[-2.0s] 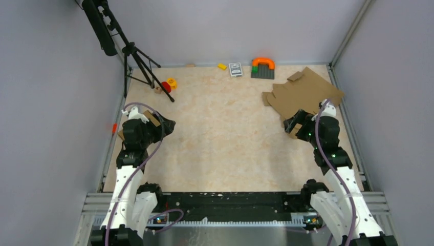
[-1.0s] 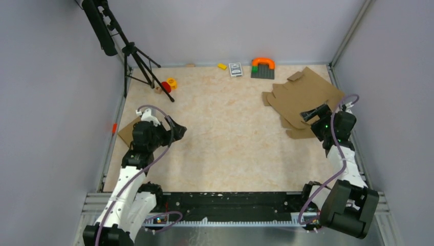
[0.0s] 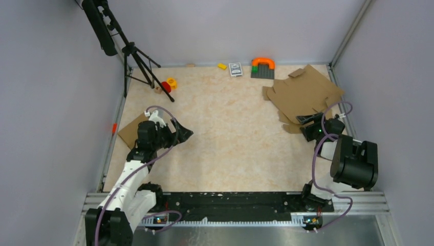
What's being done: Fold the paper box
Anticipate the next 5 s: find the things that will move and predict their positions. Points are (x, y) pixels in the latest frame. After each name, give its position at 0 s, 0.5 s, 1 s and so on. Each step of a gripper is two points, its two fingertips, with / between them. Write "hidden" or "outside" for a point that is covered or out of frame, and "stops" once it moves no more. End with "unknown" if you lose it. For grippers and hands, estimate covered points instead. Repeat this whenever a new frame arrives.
brown cardboard box blank: (304, 94) (300, 92) (295, 90) (291, 88) (268, 101) (248, 116) (238, 121) (234, 123) (230, 137) (238, 157) (240, 156)
robot's left gripper: (178, 137)/(192, 132) (179, 137)/(192, 132) (179, 137)/(192, 132) (182, 138)/(194, 132) (201, 144)/(211, 136) (215, 147)/(223, 138) (217, 140)/(220, 136) (209, 139)/(209, 139) (199, 139)/(199, 139) (202, 151)/(202, 151) (208, 146)/(208, 146)
robot's right gripper: (298, 117)/(301, 127) (297, 113)/(298, 122) (297, 115)/(297, 115) (286, 103)/(286, 103) (266, 129)/(266, 129) (255, 142)/(255, 142) (247, 148)/(247, 148) (241, 151)/(246, 156) (245, 124)/(259, 124) (253, 133)/(268, 132) (262, 149)/(267, 149)

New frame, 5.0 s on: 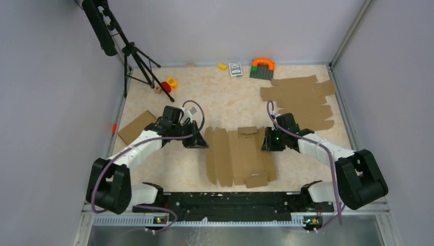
brown cardboard box blank: (240, 156) (240, 159) (239, 156) (239, 158) (239, 158) (239, 156) (238, 152) (239, 153) (241, 154) (240, 152) (231, 143)
robot's left gripper: (208, 146)/(208, 146) (206, 154)/(210, 151) (213, 147)/(213, 147) (212, 151)/(217, 147) (214, 151)/(216, 150) (217, 147)/(217, 147) (220, 141)/(220, 141) (224, 143)/(224, 143) (226, 143)/(226, 143) (222, 142)/(223, 142) (216, 132)/(216, 132)

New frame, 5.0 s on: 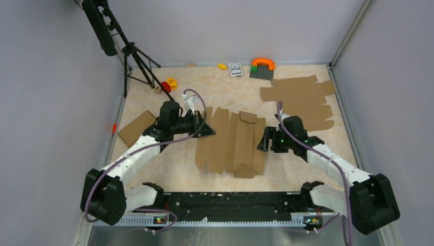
robot's left gripper: (215, 132)/(215, 132) (210, 135)/(210, 135) (207, 136)/(207, 136) (207, 135)/(207, 135) (208, 134)/(208, 134) (211, 132)/(211, 132) (210, 133)/(210, 133) (210, 134)/(210, 134) (210, 131)/(210, 131) (212, 133)/(213, 134) (204, 130)/(215, 135)
robot's right gripper: (258, 147)/(270, 148) (253, 152)/(266, 152) (247, 166)/(260, 165) (247, 171)/(258, 167) (247, 170)/(258, 166) (247, 169)/(256, 165) (249, 167)/(256, 164) (249, 167)/(253, 165) (248, 169)/(250, 168) (245, 167)/(245, 167) (250, 161)/(250, 161)

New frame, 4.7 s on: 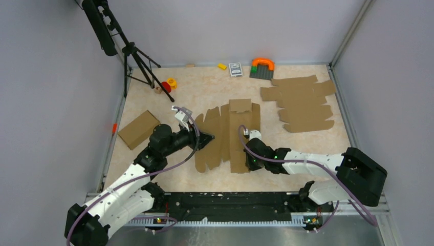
brown cardboard box blank: (228, 137) (225, 139) (222, 142) (220, 143) (219, 143) (219, 144) (219, 146) stops
robot's left gripper: (210, 133)/(214, 136) (203, 127)/(213, 131) (200, 138)/(211, 138) (200, 140)/(212, 140) (201, 120)/(214, 122) (209, 114)/(219, 119) (211, 116)/(219, 119) (210, 120)/(219, 122) (212, 123)/(220, 123) (209, 117)/(219, 120) (213, 119)/(221, 125)
robot's right gripper: (246, 164)/(246, 164) (252, 161)/(252, 161) (248, 161)/(259, 157) (248, 153)/(262, 161) (243, 161)/(251, 168) (245, 162)/(248, 165) (252, 170)/(253, 171) stops

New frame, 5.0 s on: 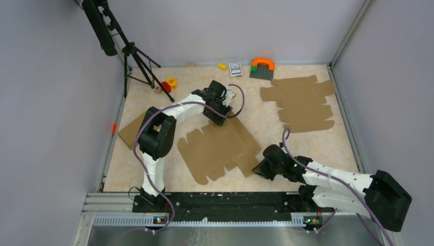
brown cardboard box blank: (219, 147) (216, 145) (216, 145) (215, 145) (215, 145) (212, 148) (212, 149) (211, 149) (210, 149) (211, 143) (220, 141)
robot's left gripper: (213, 119)/(221, 124) (212, 118)/(215, 120) (210, 111)/(217, 116) (210, 114)/(217, 120) (209, 116)/(215, 120) (210, 117)/(211, 117) (206, 113)/(210, 116) (202, 115)/(205, 117) (201, 117)/(201, 117) (208, 106)/(208, 106) (220, 106)/(220, 106)
robot's right gripper: (253, 170)/(255, 171) (254, 170)/(255, 171) (250, 165)/(257, 173) (246, 153)/(255, 162) (247, 155)/(249, 157) (248, 157)/(248, 157) (248, 156)/(248, 156) (249, 157)/(249, 157) (249, 158)/(249, 158) (246, 158)/(247, 158) (244, 158)/(250, 161)

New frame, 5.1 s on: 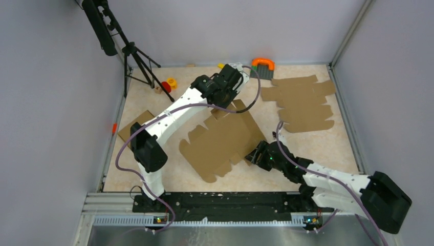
brown cardboard box blank: (224, 141) (230, 138) (224, 140) (227, 158) (227, 158) (227, 158) (226, 159) (225, 160) (224, 161) (230, 145) (241, 116)
robot's left gripper: (221, 104)/(221, 104) (222, 99)/(222, 99) (220, 97)/(220, 97) (218, 97)/(219, 98) (206, 114)/(212, 119) (194, 138)/(201, 140) (198, 166)/(200, 166) (200, 166)/(202, 166) (201, 166)/(203, 166) (199, 154)/(206, 155) (185, 138)/(200, 137)
robot's right gripper: (246, 157)/(253, 161) (255, 157)/(268, 161) (258, 142)/(272, 144) (255, 136)/(269, 135) (255, 142)/(267, 141) (254, 142)/(264, 141) (249, 141)/(255, 138) (246, 142)/(258, 138) (243, 141)/(246, 140) (248, 130)/(248, 130) (259, 111)/(259, 111)

